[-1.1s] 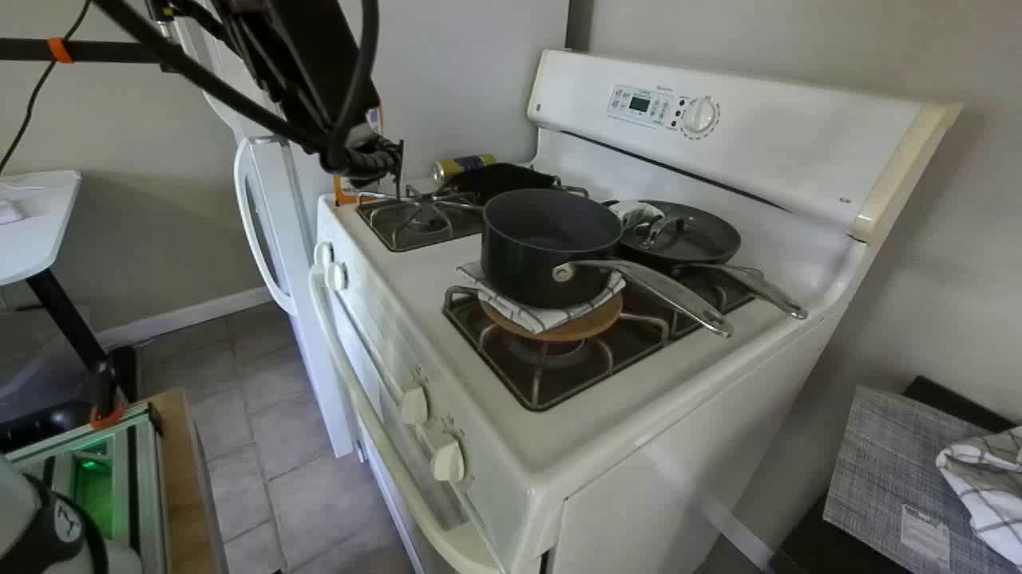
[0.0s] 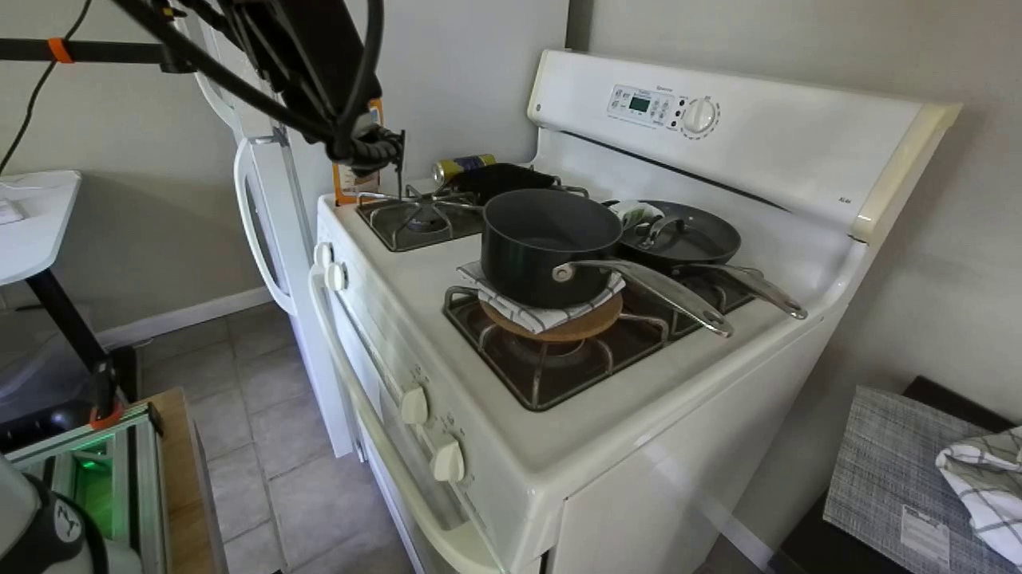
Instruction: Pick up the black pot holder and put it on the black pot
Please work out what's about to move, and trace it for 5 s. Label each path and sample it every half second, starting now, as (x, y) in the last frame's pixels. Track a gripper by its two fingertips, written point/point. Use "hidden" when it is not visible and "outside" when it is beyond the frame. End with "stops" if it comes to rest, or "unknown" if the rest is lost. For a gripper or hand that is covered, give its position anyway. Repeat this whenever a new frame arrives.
black robot gripper: (382, 161)/(356, 167) (429, 51)/(378, 38) (498, 17)/(478, 14) (525, 32)/(506, 29) (532, 80)/(511, 74) (539, 128)/(516, 118) (541, 164)/(517, 152) (536, 183)/(512, 170) (536, 193)/(513, 180) (534, 193)/(519, 184) (532, 183)/(527, 180)

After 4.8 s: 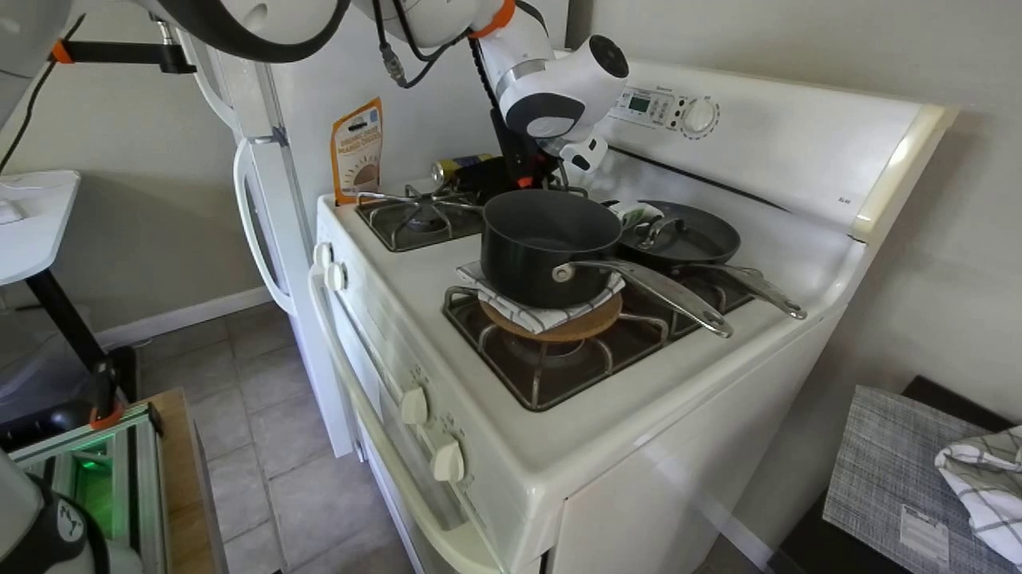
black quilted pot holder: (500, 182) (504, 179) (524, 156) (532, 161) (539, 143) (544, 120) (536, 161) (554, 159) (564, 181) (552, 198) (570, 204)
black robot gripper: (530, 190)/(525, 187) (536, 171)/(531, 168) (548, 129)/(541, 126) (560, 130)/(553, 127) (565, 111)/(559, 108) (566, 87)/(560, 83) (559, 138)/(553, 133) (574, 155)/(568, 150) (577, 186)/(571, 179) (559, 209)/(555, 202) (573, 218)/(570, 207)

